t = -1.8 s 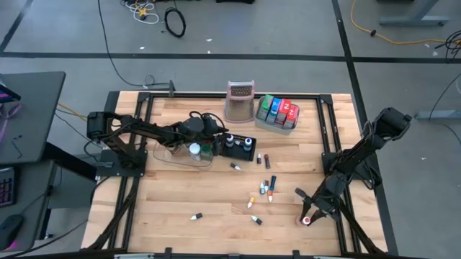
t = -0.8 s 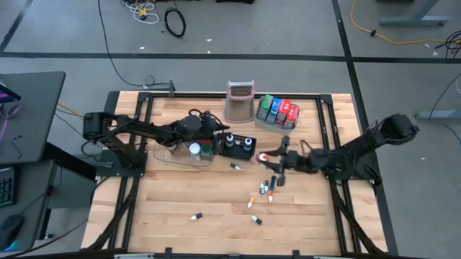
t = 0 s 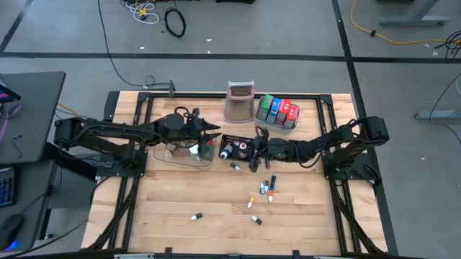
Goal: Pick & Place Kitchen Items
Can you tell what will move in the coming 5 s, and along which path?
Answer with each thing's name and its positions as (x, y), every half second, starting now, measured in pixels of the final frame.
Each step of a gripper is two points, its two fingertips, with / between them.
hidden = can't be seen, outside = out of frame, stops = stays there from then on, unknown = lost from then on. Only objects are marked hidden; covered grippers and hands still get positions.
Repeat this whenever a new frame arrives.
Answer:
dark bottle with white cap: (227, 151) (235, 150) (236, 149) (237, 149) (238, 149) (238, 150) hidden hidden hidden hidden (239, 145)
robot's left gripper: (220, 128)/(221, 134) (219, 128)/(220, 134) (219, 132)/(220, 137) (229, 143)/(228, 150) (243, 151)/(242, 160) (239, 145)/(238, 153) (238, 147)/(234, 154) (237, 149)/(234, 156) (236, 150)/(233, 156) (237, 147)/(235, 153) (238, 144)/(236, 150)
robot's right gripper: (239, 148)/(242, 143) (244, 152)/(246, 147) (243, 154)/(247, 146) (245, 159)/(248, 149) (250, 160)/(252, 151) (251, 158)/(254, 148) (251, 158)/(254, 149) (251, 158)/(254, 149) (251, 158)/(254, 149) (251, 158)/(254, 149) (248, 157)/(250, 147)

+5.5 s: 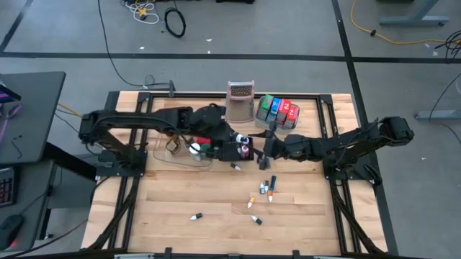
dark bottle with white cap: (236, 137) (241, 142) (241, 140) (243, 139) (243, 140) (237, 144) (235, 145) (231, 146) (226, 148) stops
robot's left gripper: (234, 132)/(232, 140) (238, 137)/(236, 145) (239, 135)/(238, 143) (241, 134)/(241, 142) (241, 132)/(241, 142) (224, 115)/(226, 128) (224, 119)/(225, 132) stops
robot's right gripper: (245, 145)/(248, 135) (243, 147)/(244, 136) (243, 143)/(245, 132) (244, 140)/(245, 133) (243, 142)/(244, 135) (239, 144)/(241, 138) (233, 147)/(234, 141) (229, 150)/(230, 144) (223, 149)/(224, 143) (223, 149)/(224, 141) (229, 149)/(231, 138)

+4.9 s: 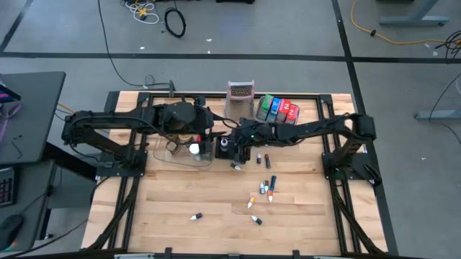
robot's left gripper: (224, 119)/(226, 132) (222, 136)/(223, 148) (215, 172)/(213, 185) (209, 196)/(206, 208) (206, 210)/(205, 219) (197, 210)/(197, 218) (197, 209)/(196, 215) (211, 191)/(210, 195) (234, 153)/(234, 157) (235, 147)/(235, 152) (231, 149)/(232, 155)
robot's right gripper: (225, 148)/(227, 137) (249, 153)/(250, 141) (258, 141)/(261, 129) (260, 145)/(263, 135) (260, 155)/(261, 144) (260, 155)/(261, 144) (257, 153)/(259, 142) (257, 152)/(259, 141) (257, 152)/(259, 141) (257, 152)/(259, 141) (257, 144)/(261, 132)

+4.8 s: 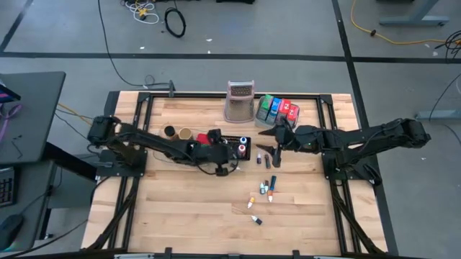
small red dropper bottle: (267, 161) (267, 161) hidden hidden hidden hidden hidden (233, 149) (237, 136) (236, 141) (236, 142)
robot's left gripper: (233, 146)/(233, 152) (226, 152)/(226, 159) (223, 154)/(224, 161) (223, 154)/(224, 161) (223, 154)/(224, 161) (223, 154)/(224, 161) (223, 154)/(224, 161) (223, 154)/(224, 161) (223, 154)/(224, 161) (223, 154)/(224, 161) (222, 158)/(222, 164)
robot's right gripper: (256, 145)/(258, 134) (262, 144)/(267, 135) (264, 153)/(270, 146) (263, 158)/(270, 152) (269, 158)/(274, 154) (270, 158)/(272, 155) (253, 165)/(254, 162) (233, 155)/(233, 150) (233, 135)/(234, 131) (230, 141)/(232, 134) (234, 152)/(234, 143)

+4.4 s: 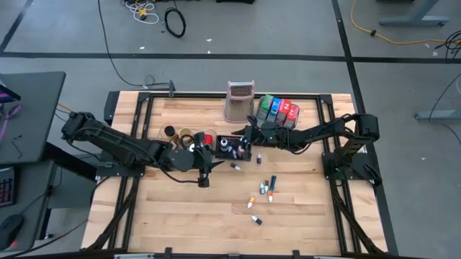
robot's left gripper: (223, 154)/(224, 161) (223, 156)/(223, 162) (222, 166)/(222, 173) (225, 173)/(224, 179) (237, 172)/(235, 182) (237, 167)/(235, 175) (236, 164)/(234, 173) (234, 169)/(234, 178) (228, 165)/(232, 173) stops
robot's right gripper: (230, 140)/(232, 134) (231, 149)/(231, 140) (254, 159)/(254, 152) stops

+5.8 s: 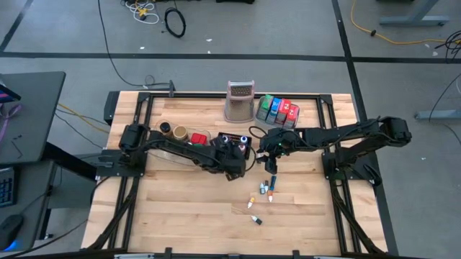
small purple dropper bottle: (259, 158) (259, 158) (259, 158) (259, 158) hidden hidden hidden (236, 172) (227, 146) (228, 147) (230, 149)
robot's left gripper: (230, 151)/(232, 155) (227, 144)/(230, 151) (216, 136)/(221, 142) (202, 129)/(208, 136) stops
robot's right gripper: (256, 160)/(257, 153) (256, 160)/(257, 153) (255, 158)/(256, 151) (263, 147)/(269, 143) (258, 159)/(263, 155) (257, 161)/(261, 157) (252, 168)/(255, 165) (234, 175)/(235, 171) (230, 148)/(232, 143) (232, 146)/(234, 141) (237, 154)/(238, 149)

